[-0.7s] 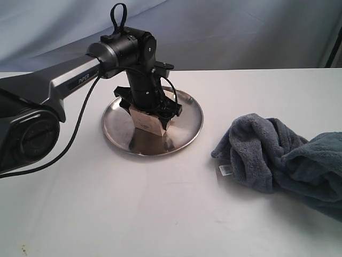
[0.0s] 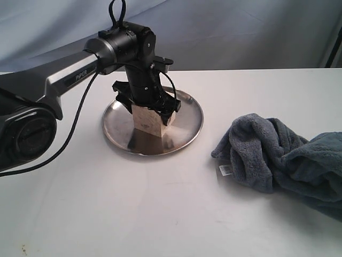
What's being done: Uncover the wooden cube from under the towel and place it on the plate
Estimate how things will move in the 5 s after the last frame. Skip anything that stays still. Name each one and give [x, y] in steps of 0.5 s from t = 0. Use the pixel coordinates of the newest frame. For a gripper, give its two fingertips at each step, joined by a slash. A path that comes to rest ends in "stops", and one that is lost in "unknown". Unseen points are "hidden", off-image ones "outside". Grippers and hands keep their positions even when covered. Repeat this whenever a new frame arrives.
robot's left gripper: [137, 112]/[169, 123] [135, 88]/[169, 99] [150, 62]/[152, 63] [122, 100]/[122, 100] [33, 108]/[33, 108] outside outside outside outside outside outside

